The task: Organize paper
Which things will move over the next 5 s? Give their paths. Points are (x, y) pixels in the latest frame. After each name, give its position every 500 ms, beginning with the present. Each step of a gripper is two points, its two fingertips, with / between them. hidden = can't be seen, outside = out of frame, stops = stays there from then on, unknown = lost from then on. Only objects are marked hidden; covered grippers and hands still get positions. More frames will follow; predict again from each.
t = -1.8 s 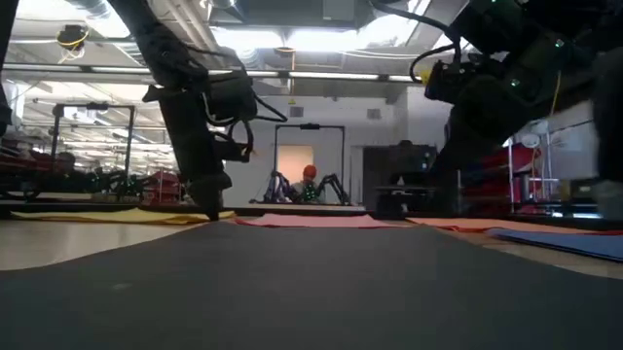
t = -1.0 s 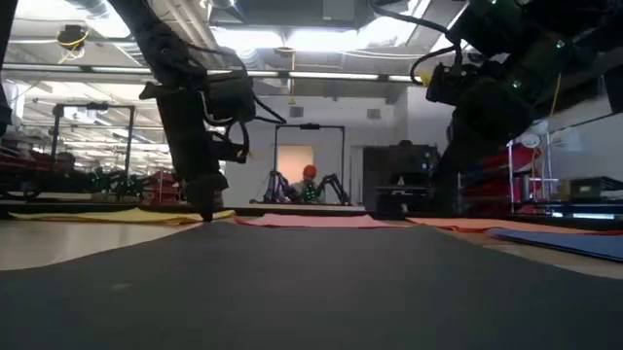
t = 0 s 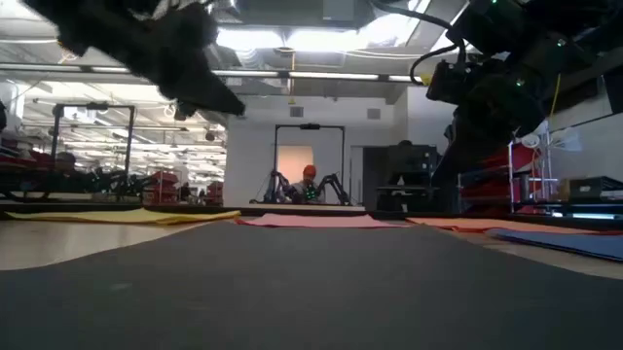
left gripper: (241, 114)/(244, 107) (208, 96)/(211, 89) (175, 77)/(177, 71) (142, 59)/(143, 53) (144, 59)/(145, 54) (146, 62)/(147, 57) (153, 67)/(153, 62) (158, 73)/(158, 67) (159, 74)/(159, 68) (159, 74)/(159, 68) (166, 84)/(166, 79)
right gripper: (435, 186)/(431, 183) (459, 152)/(456, 148) (482, 118)/(481, 113) (506, 85)/(505, 79) (505, 84)/(504, 79) (504, 85)/(503, 79) (500, 87)/(500, 81) (493, 94)/(493, 88) (492, 100)/(492, 95) (492, 100)/(492, 95) (492, 88)/(492, 83)

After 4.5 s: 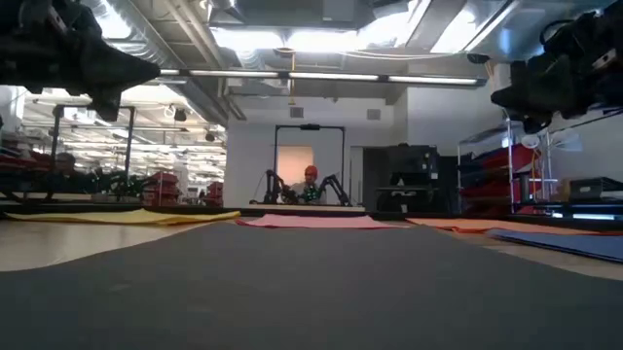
left gripper: (159, 74)/(159, 68) (166, 84)/(166, 79) (171, 92)/(171, 87) stops
right gripper: (492, 100)/(492, 95) (492, 88)/(492, 83) (487, 89)/(487, 84) (483, 93)/(483, 87) stops

